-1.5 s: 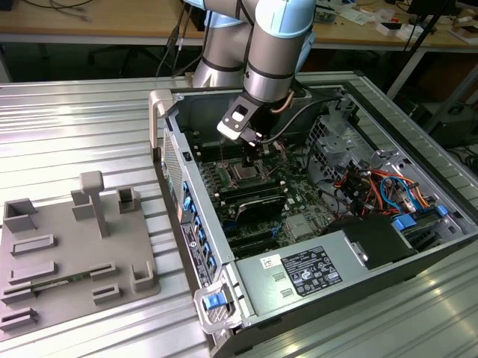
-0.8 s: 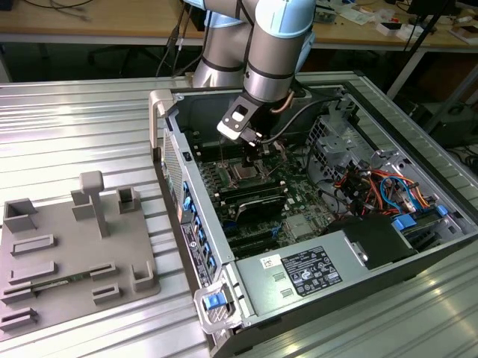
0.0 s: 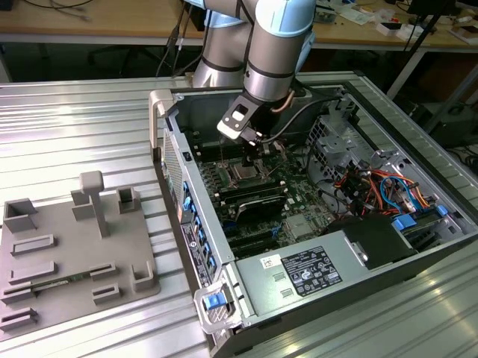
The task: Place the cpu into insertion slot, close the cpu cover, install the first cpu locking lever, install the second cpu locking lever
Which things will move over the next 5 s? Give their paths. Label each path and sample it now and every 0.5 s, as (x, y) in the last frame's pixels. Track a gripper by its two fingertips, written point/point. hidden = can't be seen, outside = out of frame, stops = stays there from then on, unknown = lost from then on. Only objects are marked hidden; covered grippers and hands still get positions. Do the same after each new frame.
gripper: (250, 162)/(250, 161) (250, 159)/(250, 159) (252, 154)/(252, 154) (252, 154)/(252, 154) (252, 154)/(252, 153) (253, 153)/(253, 153) (253, 153)/(253, 153) (253, 153)/(253, 153) (254, 151)/(254, 151) stops

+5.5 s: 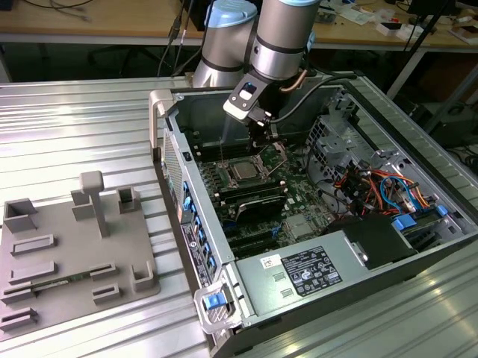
gripper: (255, 149)/(255, 149) (255, 149)/(255, 149) (255, 149)/(255, 149) (257, 149)/(257, 148) (257, 149)/(257, 148) (258, 146)/(258, 146) (259, 145)/(259, 145) (259, 145)/(259, 145) (262, 144)/(261, 144) (264, 144)/(264, 144) (269, 143)/(269, 143)

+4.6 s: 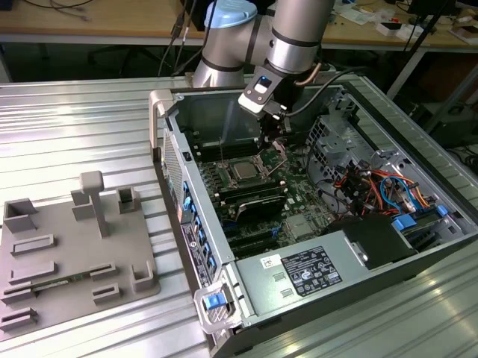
gripper: (265, 144)/(265, 144) (271, 143)/(271, 143) (280, 141)/(280, 141) (285, 140)/(285, 140) (291, 139)/(291, 139) (293, 141)/(293, 141) (292, 143)/(292, 143) stops

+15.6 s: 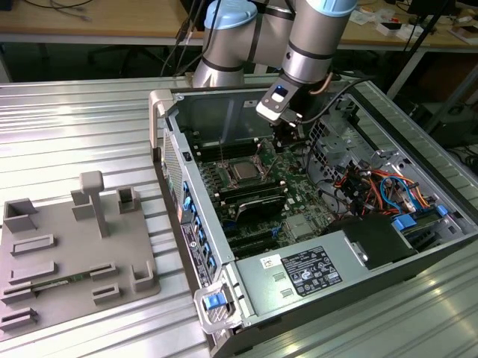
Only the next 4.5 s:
metal cpu socket cover: (266, 156) (265, 156) (265, 156) (264, 156) (264, 156) (264, 157) (264, 157) (263, 157) (258, 160) (247, 168)

